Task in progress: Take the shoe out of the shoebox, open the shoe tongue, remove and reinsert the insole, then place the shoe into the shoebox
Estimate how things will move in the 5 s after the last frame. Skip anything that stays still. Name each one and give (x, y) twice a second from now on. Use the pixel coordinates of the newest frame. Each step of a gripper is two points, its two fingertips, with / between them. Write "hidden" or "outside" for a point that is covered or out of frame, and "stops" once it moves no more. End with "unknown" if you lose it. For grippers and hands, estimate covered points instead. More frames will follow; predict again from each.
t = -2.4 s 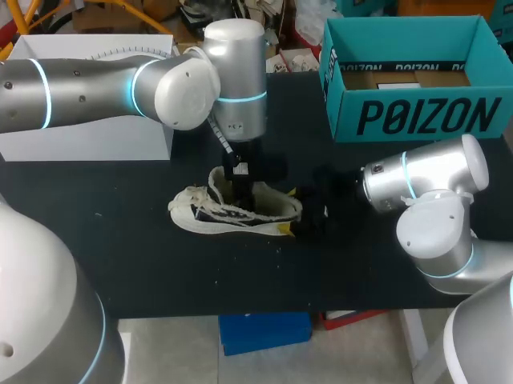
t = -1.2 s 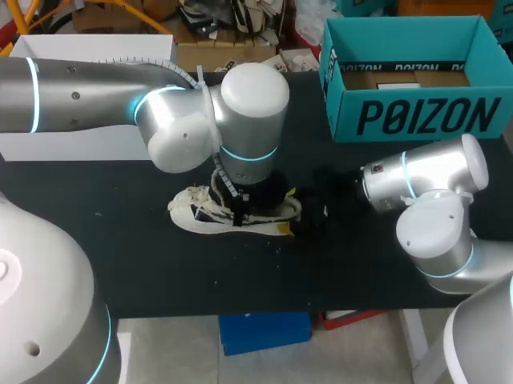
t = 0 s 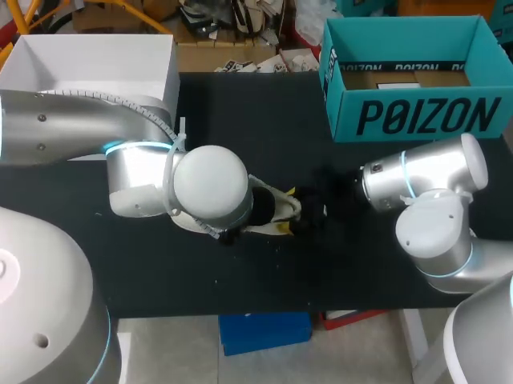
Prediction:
blue and white insole: (239, 214) (239, 214) (239, 214) (241, 212) (243, 210) (244, 210) (246, 210) (246, 209) (248, 204) (250, 200) (251, 192)
robot's left gripper: (237, 215)/(237, 217) (240, 220)/(240, 221) (242, 222)/(242, 223) (239, 217)/(239, 218) (237, 214)/(237, 216) (245, 214)/(244, 215) (254, 208)/(250, 226) (262, 206)/(257, 224) (277, 203)/(272, 220) (285, 203)/(281, 216) (282, 207)/(281, 211)

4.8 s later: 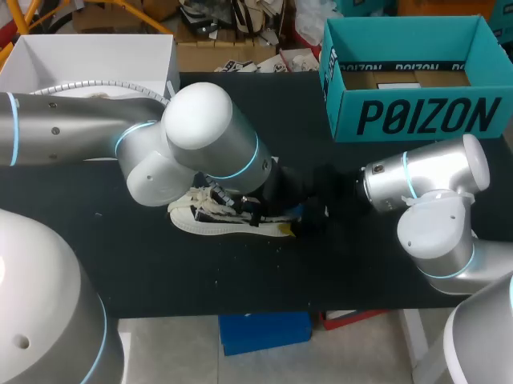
blue and white insole: (252, 197) (250, 184) (249, 171) (249, 161) (255, 165) (255, 153) (256, 139) (260, 127) (264, 114) (271, 98) (277, 82)
robot's left gripper: (284, 207)/(283, 211) (277, 202)/(276, 205) (279, 167)/(278, 171) (265, 141)/(263, 145) (271, 142)/(269, 144) (264, 126)/(263, 129) (263, 102)/(262, 104) (261, 99)/(260, 101) (274, 75)/(273, 77) (280, 58)/(279, 61) (283, 35)/(282, 38)

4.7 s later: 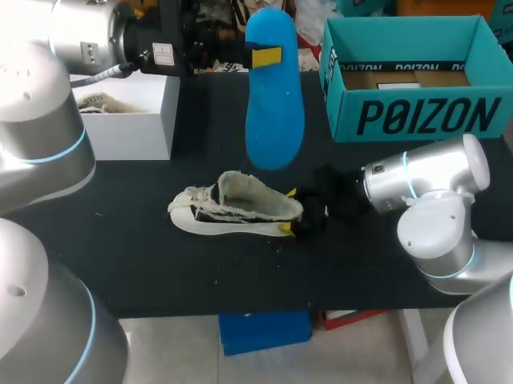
blue and white insole: (274, 91) (278, 77) stops
robot's left gripper: (281, 51)/(281, 53) (284, 33)/(284, 36) stops
robot's right gripper: (278, 228)/(283, 204) (278, 228)/(283, 204) (283, 231)/(287, 201) (291, 226)/(291, 195) (290, 225)/(291, 193) (286, 220)/(287, 189) (281, 224)/(282, 192) (274, 222)/(277, 190) stops

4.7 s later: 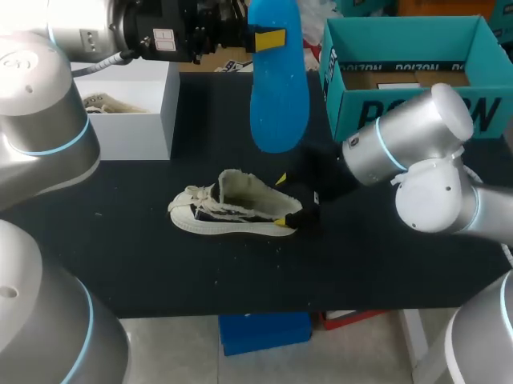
robot's right gripper: (275, 223)/(277, 191) (275, 227)/(277, 195) (275, 232)/(278, 200) (280, 231)/(282, 199) (283, 209)/(284, 177) (269, 201)/(267, 171) (261, 203)/(260, 174) (255, 205)/(255, 175) (252, 207)/(254, 179) (252, 197)/(253, 191) (252, 194)/(252, 194)

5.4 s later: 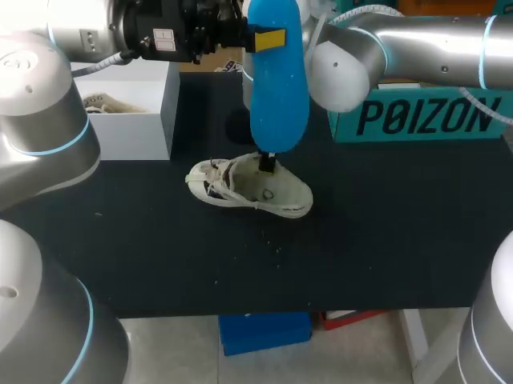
black and white canvas shoe: (250, 185) (268, 164) (275, 156) (268, 154) (265, 162) (259, 173) (256, 186) (260, 188) stops
robot's right gripper: (266, 176)/(266, 175) (284, 154)/(284, 154) (289, 151)/(289, 151) (282, 156)/(282, 156) (275, 167)/(276, 167) (271, 175)/(272, 176) (269, 191)/(270, 191) (270, 196)/(275, 196) (260, 168)/(293, 177) (277, 158)/(312, 173) (288, 152)/(316, 173)

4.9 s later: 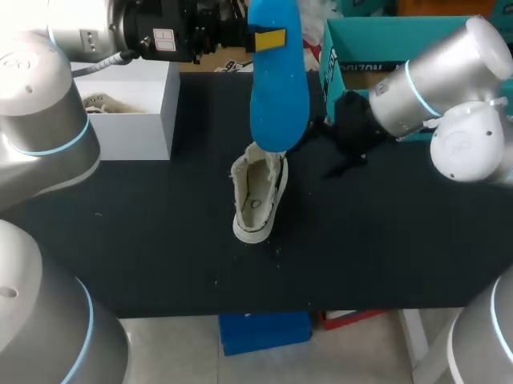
blue and white insole: (279, 74) (279, 74) (279, 74) (278, 94) (273, 97) (257, 141) (242, 186) (235, 223) (227, 234) (232, 231) (232, 229)
robot's left gripper: (285, 33)/(284, 36) (285, 33)/(284, 36) (285, 33)/(284, 36) (287, 69)/(286, 73) (280, 78)/(280, 83) (266, 161)/(265, 166) (249, 204)/(249, 208) (246, 253)/(245, 256) (236, 265)/(236, 268) (240, 262)/(240, 264) (241, 257)/(241, 258)
robot's right gripper: (286, 155)/(316, 175) (296, 147)/(315, 171) (305, 149)/(312, 174) stops

